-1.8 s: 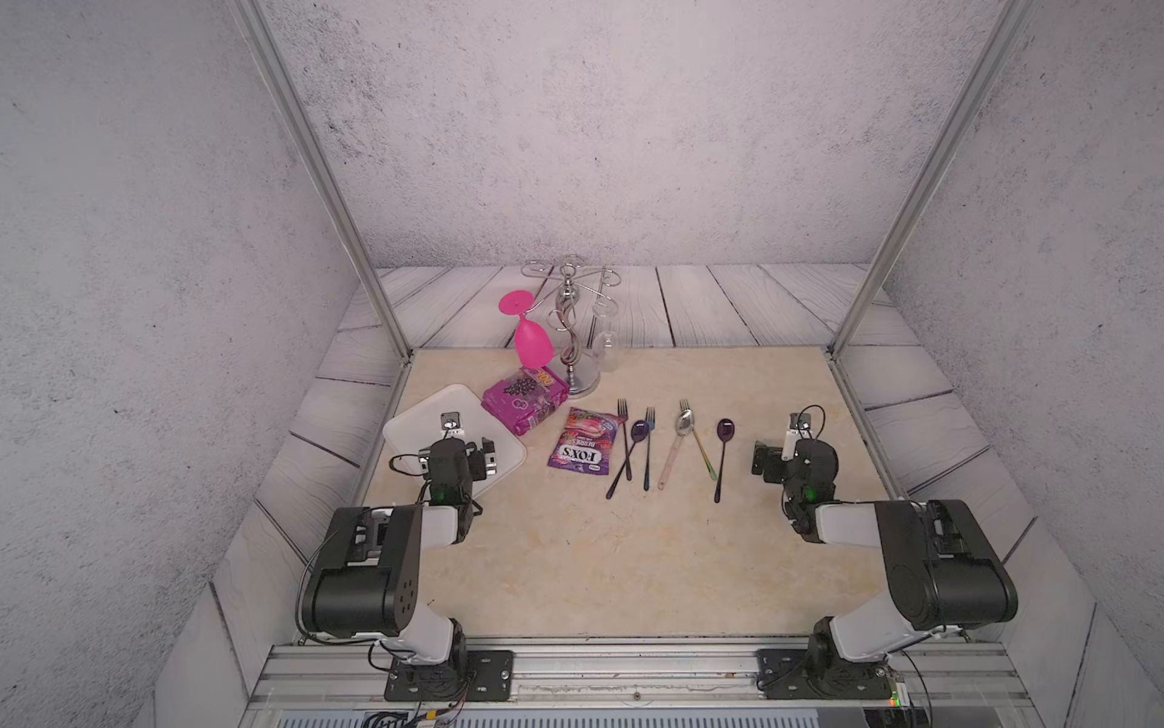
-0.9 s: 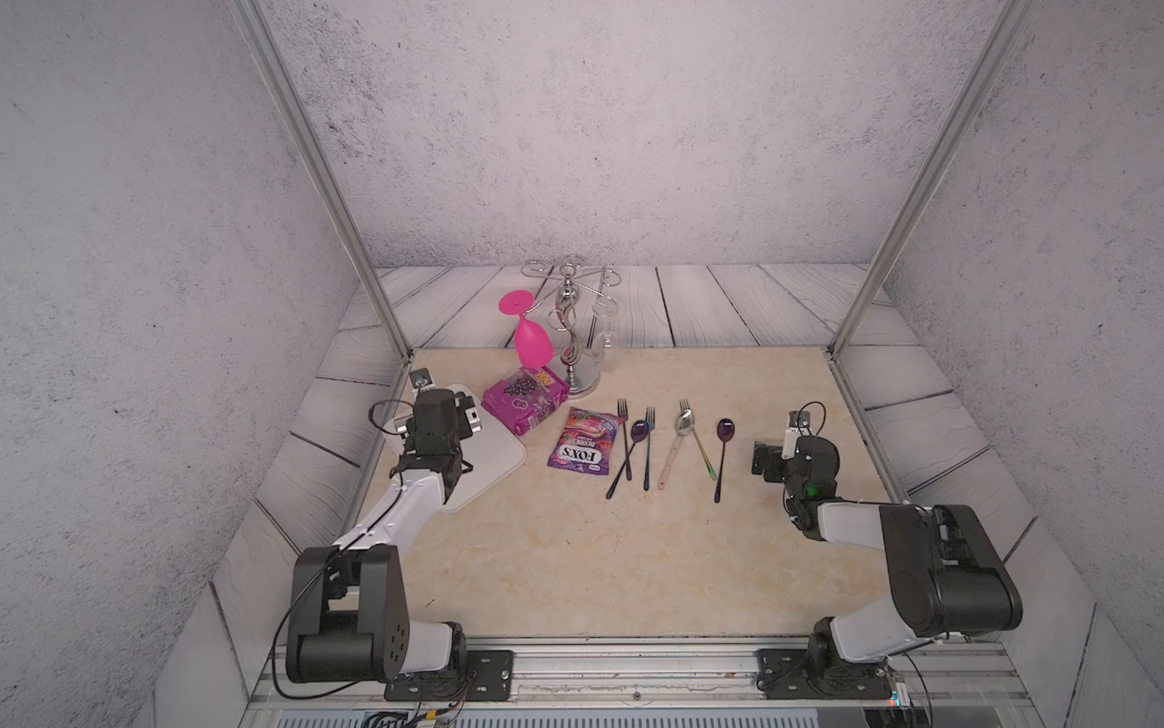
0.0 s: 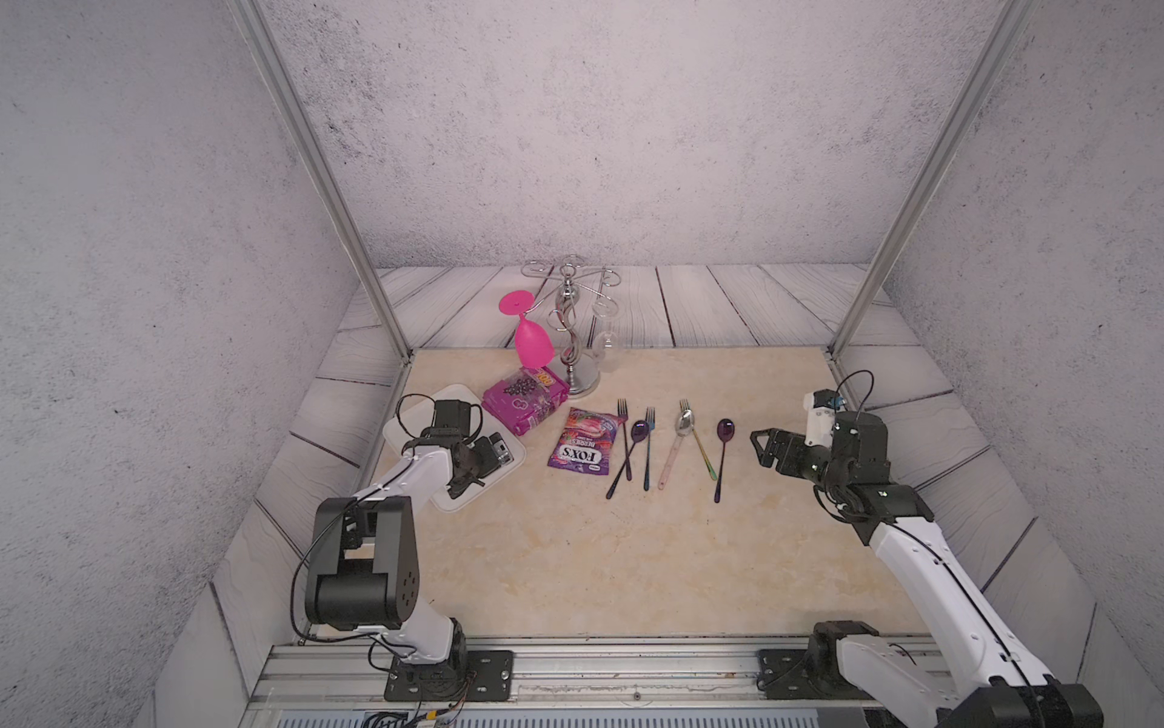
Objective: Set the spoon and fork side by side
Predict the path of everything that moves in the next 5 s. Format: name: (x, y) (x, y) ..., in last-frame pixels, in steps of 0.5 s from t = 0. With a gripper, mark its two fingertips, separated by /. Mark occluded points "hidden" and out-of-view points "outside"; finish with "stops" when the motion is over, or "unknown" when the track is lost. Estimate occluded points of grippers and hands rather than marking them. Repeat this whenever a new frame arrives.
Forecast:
white tray: (453, 444) (472, 468) (491, 491) (498, 502) (506, 509) (517, 518) (520, 521) (520, 521) (542, 530) (595, 554) (629, 567)
robot's left gripper: (471, 479)/(508, 455) (480, 498)/(514, 470) (534, 541)/(568, 514) (520, 527)/(559, 503) (538, 556)/(578, 535) (568, 544)/(611, 534) (473, 483)/(524, 470) (444, 491)/(499, 478) (441, 494)/(496, 482) (446, 493)/(501, 482) (456, 492)/(510, 482)
robot's right gripper: (754, 436)/(792, 444) (751, 441)/(785, 449) (740, 461)/(768, 471) (674, 507)/(696, 511) (664, 504)/(685, 513) (665, 507)/(685, 517) (612, 535)/(625, 540) (587, 536)/(601, 542) (590, 537)/(593, 538) (671, 551)/(672, 551) (706, 553)/(706, 553)

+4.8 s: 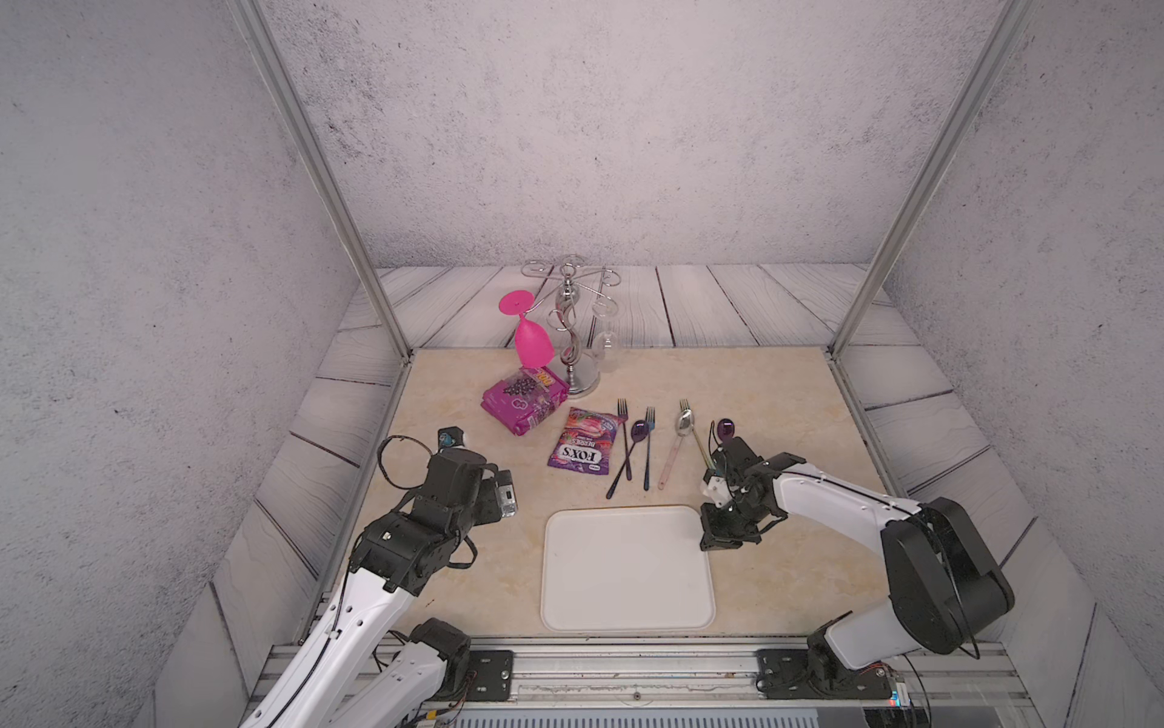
green-handled fork: (697, 439) (697, 439) (697, 439) (697, 439) (697, 439) (697, 439) (699, 439) (705, 434) (699, 450) (648, 519) (592, 568)
robot's left gripper: (454, 491)/(507, 481) (459, 493)/(512, 483) (463, 495)/(515, 485) (463, 499)/(514, 487) (475, 503)/(525, 494) (475, 504)/(525, 495) (473, 503)/(524, 494) (470, 502)/(521, 493) (463, 500)/(515, 492) (450, 501)/(503, 491) (446, 503)/(500, 492)
robot's right gripper: (703, 549)/(703, 549) (708, 552)/(708, 552) (710, 546)/(711, 546) (709, 503)/(733, 503) (700, 449)/(719, 445) (694, 433)/(706, 430) (693, 435)/(699, 433) (699, 433)/(699, 433) (710, 418)/(711, 418) (639, 538)/(640, 538) (579, 548)/(579, 548)

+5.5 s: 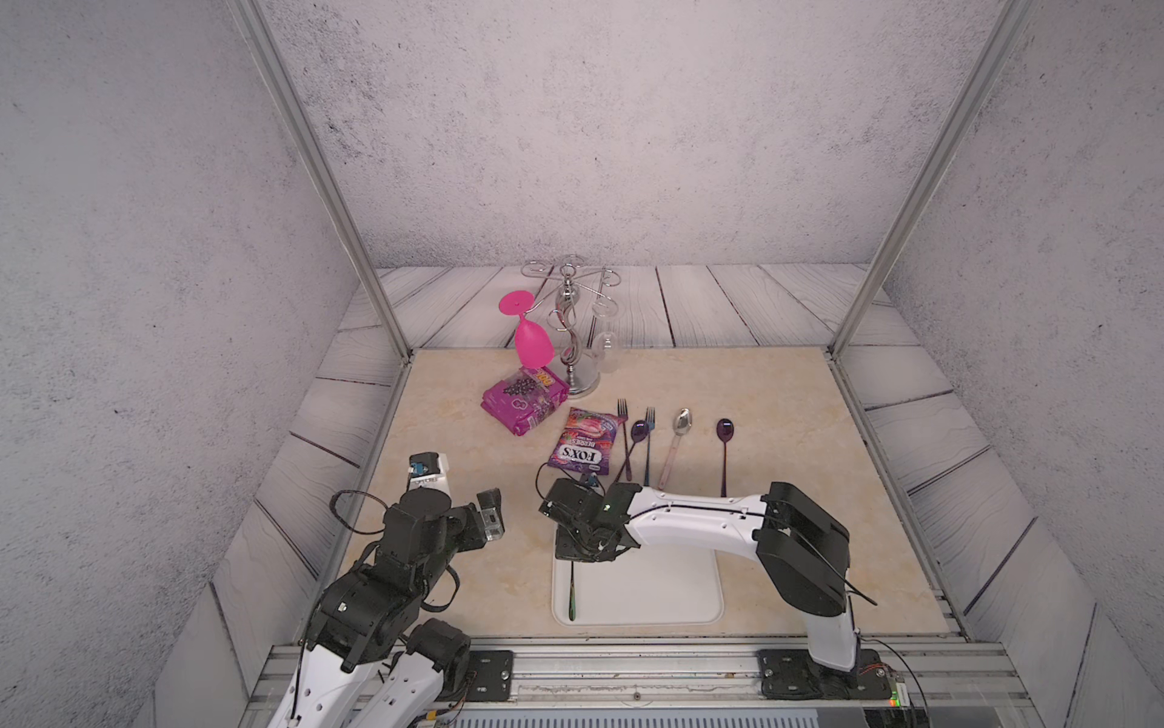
dark magenta spoon: (724, 459) (724, 459) (724, 459) (724, 459) (724, 459) (724, 459) (725, 459) (733, 460) (705, 511) (666, 564) (620, 571)
robot's right gripper: (572, 550)/(572, 550) (571, 554)/(572, 554) (568, 553)/(577, 554) (583, 523)/(605, 522) (720, 452)/(740, 455) (721, 453)/(734, 455) (724, 454)/(728, 454) (731, 455)/(731, 455) (715, 479)/(715, 479) (660, 555)/(661, 555) (620, 558)/(620, 558)

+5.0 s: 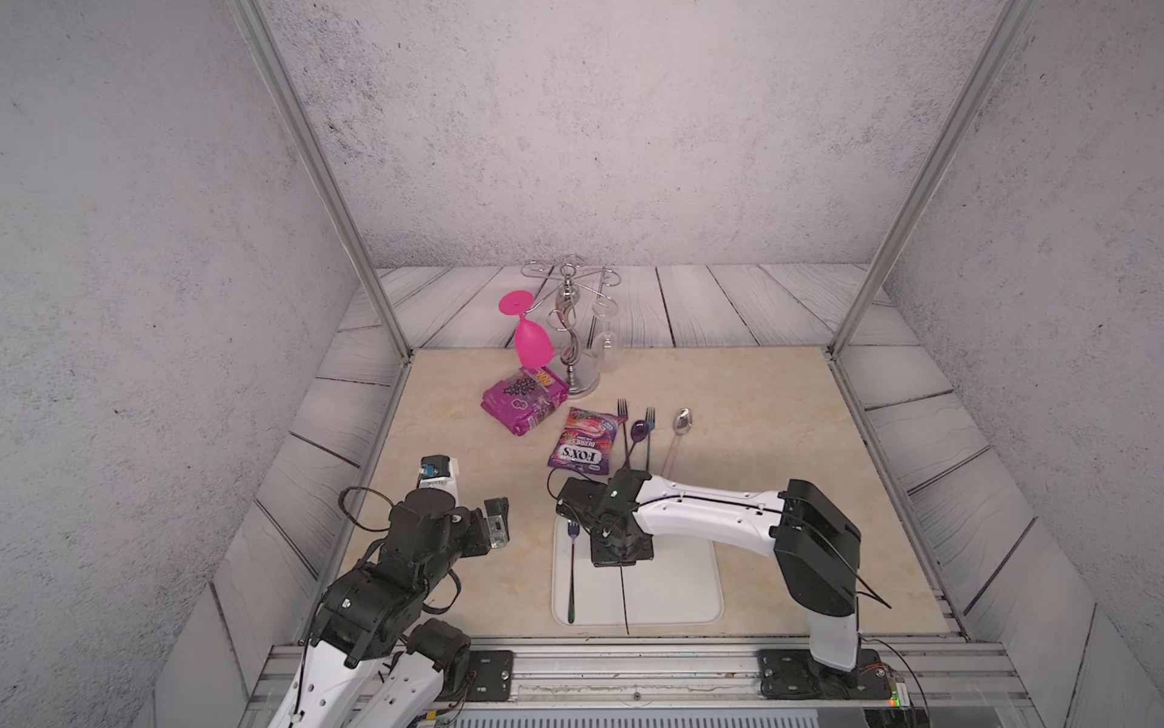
dark magenta spoon: (620, 571) (607, 568) (604, 565) (602, 563) (602, 562) (602, 562) (601, 562) (600, 562) (597, 562) (593, 562) (604, 564)
robot's right gripper: (620, 558)/(620, 558) (605, 554)/(606, 554) (603, 551)/(604, 551) (598, 551)/(603, 551) (598, 547)/(610, 545) (597, 552)/(613, 547) (595, 551)/(607, 549) (596, 555)/(597, 555) (594, 553)/(595, 553) (593, 551)/(603, 552) (608, 556)/(620, 553)

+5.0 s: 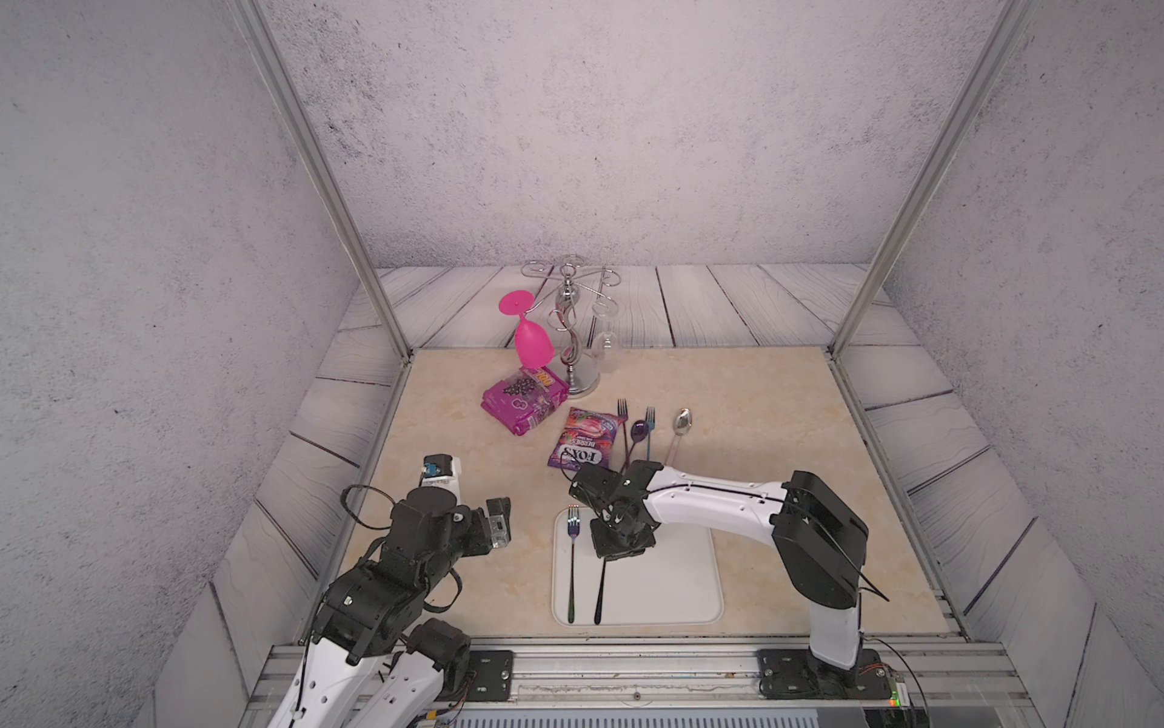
blue fork: (648, 448) (648, 448) (648, 448) (648, 448) (648, 448) (648, 448) (648, 448) (648, 448) (651, 448) (660, 464) (654, 521)
robot's left gripper: (456, 509)/(508, 502) (457, 509)/(509, 502) (457, 509)/(509, 502) (457, 509)/(509, 502) (457, 509)/(509, 502) (458, 509)/(510, 503) (473, 510)/(523, 505) (511, 511)/(556, 516) (513, 507)/(558, 516) (505, 501)/(551, 509) (498, 498)/(545, 506)
robot's right gripper: (608, 556)/(620, 553) (602, 559)/(613, 557) (597, 554)/(604, 552) (594, 553)/(599, 552) (590, 552)/(598, 551) (600, 527)/(617, 524) (649, 446)/(662, 445) (645, 448)/(655, 447) (647, 443)/(648, 443) (660, 433)/(661, 433) (651, 537)/(652, 537)

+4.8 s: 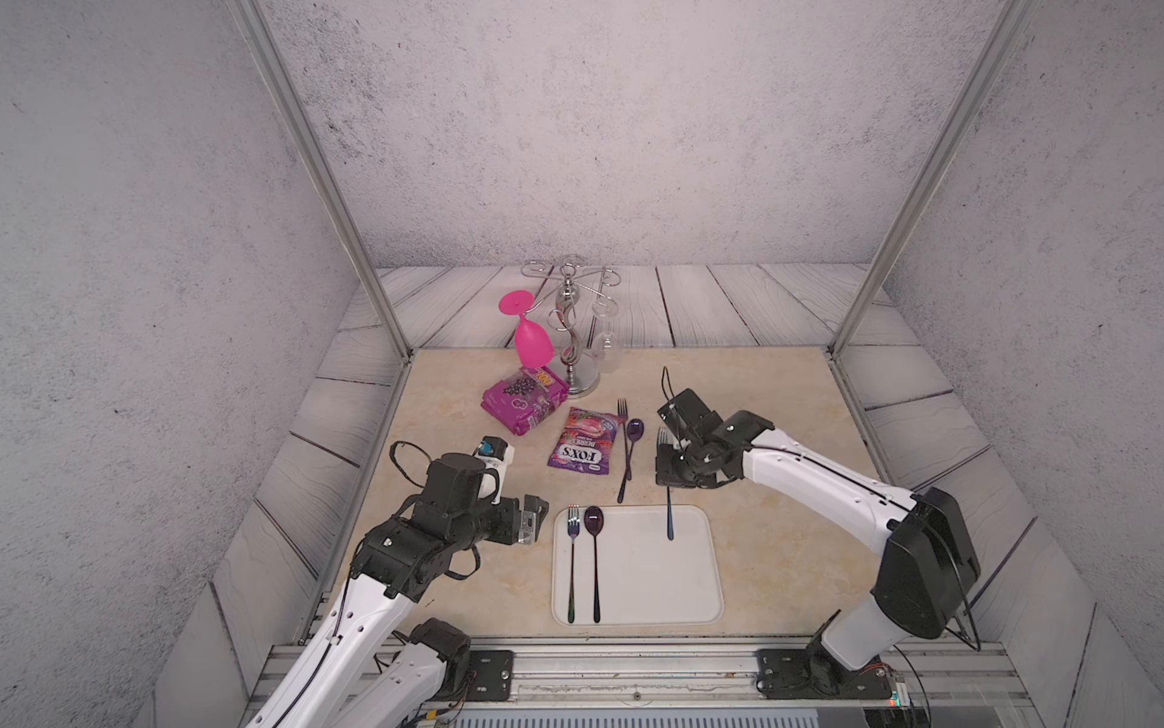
blue fork: (667, 488) (638, 553) (631, 554) (628, 556) stops
silver spoon with pink handle: (677, 448) (677, 448) (677, 448) (677, 448) (677, 448) (677, 448) (677, 448) (677, 448) (678, 449) (672, 478) (663, 525)
robot's right gripper: (664, 477)/(664, 477) (636, 545)/(636, 545) (629, 546)/(630, 546) (625, 546)/(626, 546) (622, 550)/(623, 551) (617, 550)/(629, 552) (639, 496)/(660, 497) (674, 452)/(692, 453) (673, 450)/(682, 451) (678, 449)/(680, 449) (676, 486)/(679, 486)

